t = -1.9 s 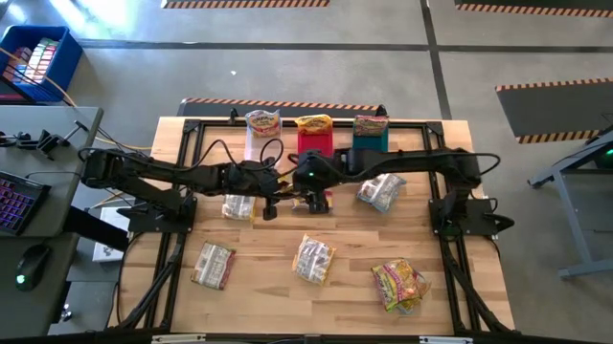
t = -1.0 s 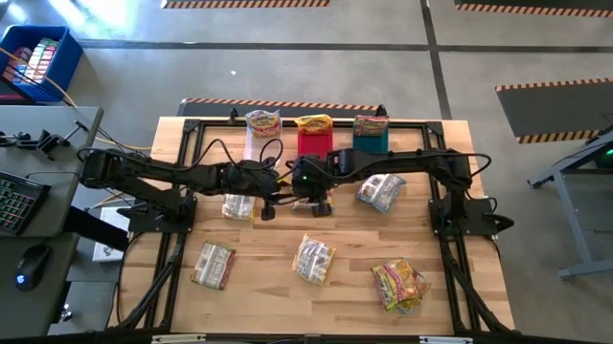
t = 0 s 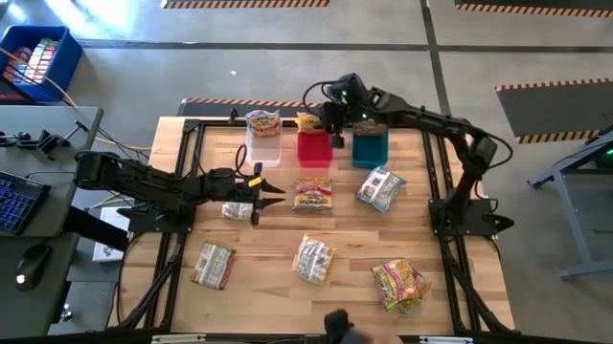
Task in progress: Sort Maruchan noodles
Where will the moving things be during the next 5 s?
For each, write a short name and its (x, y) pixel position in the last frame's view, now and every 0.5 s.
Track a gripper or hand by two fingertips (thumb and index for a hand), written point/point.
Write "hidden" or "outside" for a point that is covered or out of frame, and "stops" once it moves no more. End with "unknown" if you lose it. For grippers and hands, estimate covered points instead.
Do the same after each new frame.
hand on the right: (346, 339)/(354, 329) (348, 328)/(356, 316) (351, 320)/(360, 308) (349, 320)/(358, 308) (347, 321)/(355, 309) stops

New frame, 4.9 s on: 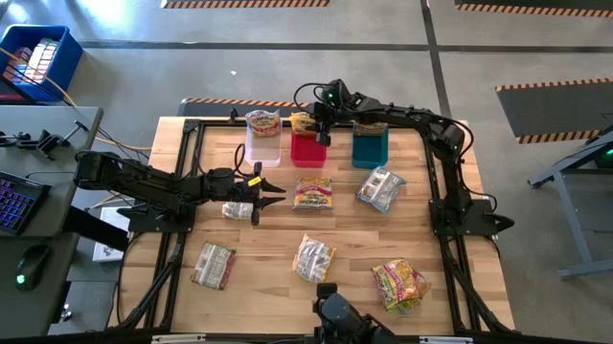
hand on the right: (345, 320)/(353, 308) (343, 320)/(351, 308) (343, 321)/(351, 308) (340, 320)/(345, 306) (340, 319)/(345, 305) (340, 320)/(345, 307) (339, 322)/(345, 310) (340, 323)/(347, 310) (356, 331)/(364, 320) outside outside
robot's right gripper: (307, 127)/(307, 122) (306, 127)/(307, 122) (306, 127)/(306, 122) (305, 130)/(306, 123) (309, 122)/(311, 110) (310, 125)/(312, 118) (308, 128)/(308, 127) (306, 128)/(307, 120) (321, 112)/(323, 105) (351, 139)/(351, 139) (365, 170)/(365, 170)

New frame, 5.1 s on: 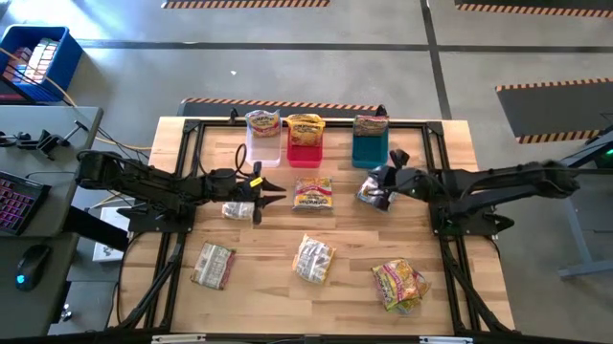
light blue noodle packet: (380, 189) (380, 189) (378, 191) (375, 193) (372, 195) (364, 207) (354, 232) stops
robot's left gripper: (287, 191)/(287, 196) (286, 188)/(287, 193) (286, 186)/(286, 191) (286, 187)/(286, 192) (286, 188)/(286, 193) (299, 205)/(298, 212) (334, 213)/(333, 226) (344, 237)/(340, 249) (351, 241)/(349, 247) (343, 242)/(343, 242) (343, 236)/(343, 236)
robot's right gripper: (368, 174)/(368, 174) (372, 202)/(376, 193) (368, 202)/(374, 189) (365, 199)/(368, 193) (361, 198)/(361, 198) (356, 206)/(356, 206) (355, 208)/(355, 208) (356, 208)/(356, 208) (356, 208)/(356, 207) (359, 214)/(361, 205) (369, 231)/(370, 216)

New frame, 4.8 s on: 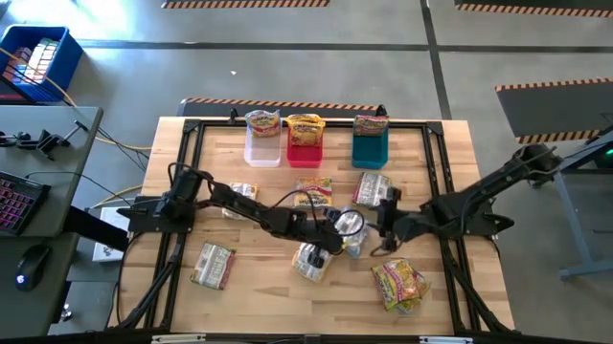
light blue noodle packet: (351, 231) (354, 226) (355, 224) (353, 222) (348, 221) (342, 222) (337, 223) (329, 217) (314, 206) (310, 202) (310, 202)
robot's left gripper: (342, 240)/(342, 240) (345, 231)/(345, 231) (349, 224)/(349, 224) (348, 219)/(348, 219) (336, 222)/(335, 231) (337, 214)/(336, 230) (334, 218)/(334, 226) (324, 215)/(324, 216) (305, 207)/(305, 208) (300, 207)/(300, 208) (299, 205)/(299, 206)
robot's right gripper: (367, 224)/(368, 211) (366, 236)/(368, 219) (356, 231)/(360, 214) (351, 225)/(353, 218) (345, 224)/(345, 222) (337, 223)/(337, 221) (334, 224)/(335, 220) (341, 221)/(343, 210) (344, 216)/(346, 204) (329, 220)/(327, 201) (320, 220)/(317, 199)

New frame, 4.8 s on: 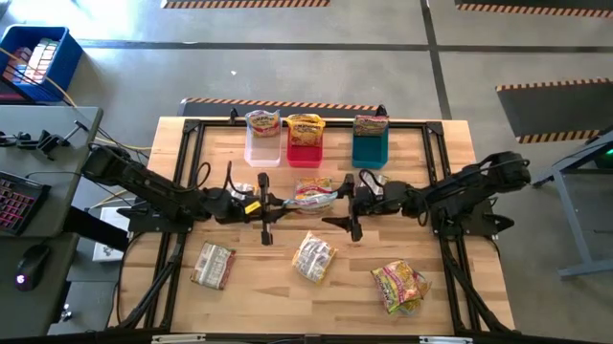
light blue noodle packet: (310, 202) (310, 202) (309, 203) (305, 201) (300, 202) (300, 202) (300, 202) (300, 202) (300, 201) (296, 193) (276, 161)
robot's left gripper: (299, 206)/(300, 206) (299, 205)/(299, 205) (298, 203)/(299, 208) (280, 197)/(282, 207) (290, 198)/(291, 215) (300, 191)/(302, 207) (294, 190)/(296, 207) (296, 192)/(297, 210) (299, 198)/(299, 213) (294, 196)/(294, 201) (277, 160)/(277, 164)
robot's right gripper: (322, 219)/(320, 199) (315, 220)/(312, 202) (314, 214)/(313, 206) (312, 210)/(311, 202) (303, 208)/(303, 200) (303, 207)/(302, 200) (303, 209)/(302, 201) (303, 210)/(302, 202) (302, 209)/(301, 201) (302, 208)/(302, 193) (323, 197)/(323, 184)

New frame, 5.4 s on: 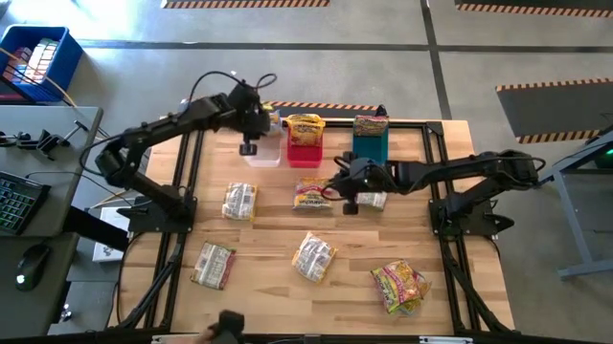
hand on the left: (220, 340)/(212, 330) (216, 323)/(213, 308) (219, 317)/(216, 303) (219, 321)/(215, 308) (218, 321)/(215, 308) (217, 319)/(213, 306) (218, 318)/(214, 304) (218, 319)/(215, 305) (216, 319)/(214, 306) (217, 320)/(215, 306) (213, 321)/(208, 309)
robot's left gripper: (265, 129)/(264, 133) (263, 123)/(263, 126) (267, 121)/(267, 124) (272, 117)/(272, 120) (270, 119)/(270, 122) (269, 120)/(269, 123) (265, 119)/(265, 122) (263, 120)/(263, 123) (262, 121)/(262, 124) (260, 122)/(260, 125) (255, 121)/(254, 124)
robot's right gripper: (328, 185)/(328, 183) (339, 176)/(339, 175) stops

